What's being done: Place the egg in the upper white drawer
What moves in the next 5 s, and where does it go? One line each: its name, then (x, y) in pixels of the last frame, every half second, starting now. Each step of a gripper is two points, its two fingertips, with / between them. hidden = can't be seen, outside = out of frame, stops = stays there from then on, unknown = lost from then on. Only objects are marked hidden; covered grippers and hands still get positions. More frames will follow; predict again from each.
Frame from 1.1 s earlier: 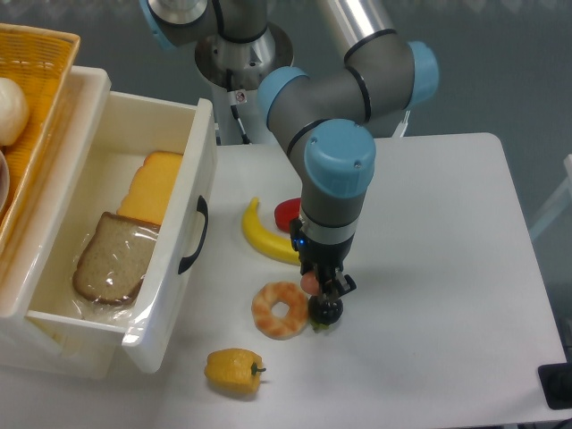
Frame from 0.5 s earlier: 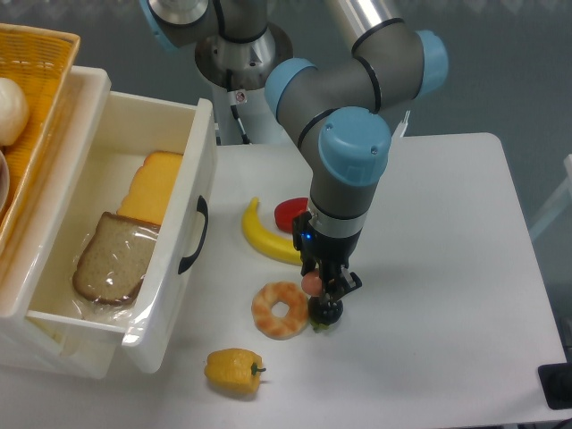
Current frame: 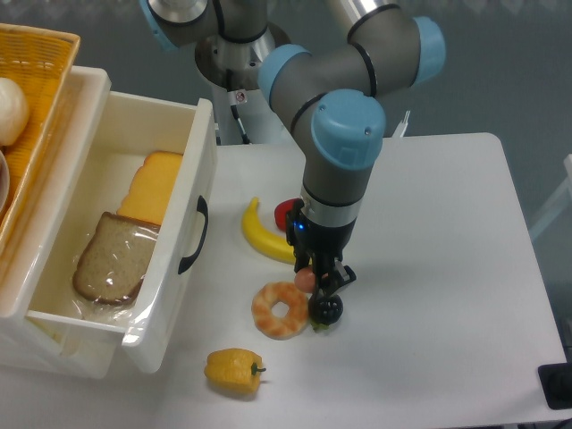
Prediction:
brown egg: (307, 280) (288, 269) (254, 239) (209, 205) (165, 193) (139, 188) (130, 187) (129, 192) (125, 197) (122, 200) (120, 203)
gripper: (317, 294)/(300, 271) (297, 288)/(280, 265) (265, 255)/(247, 232) (215, 221)/(200, 198) (164, 210)/(153, 186) (135, 203)/(130, 179) (126, 203)/(123, 178) (126, 208)/(124, 183) (121, 212)/(119, 187) (118, 214)/(117, 189) (115, 217)/(114, 192)

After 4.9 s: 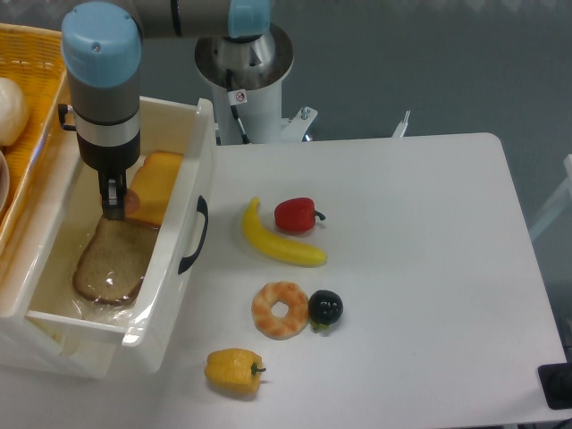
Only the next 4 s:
brown egg: (121, 202) (119, 205) (118, 207) (126, 222) (125, 226) (124, 230) stops
gripper: (116, 216)/(115, 191) (114, 219)/(113, 194) (114, 222)/(113, 196) (115, 224)/(114, 196) (116, 225)/(115, 194) (122, 223)/(119, 180) (138, 206)/(129, 162) (166, 190)/(134, 150) (213, 198)/(164, 167)

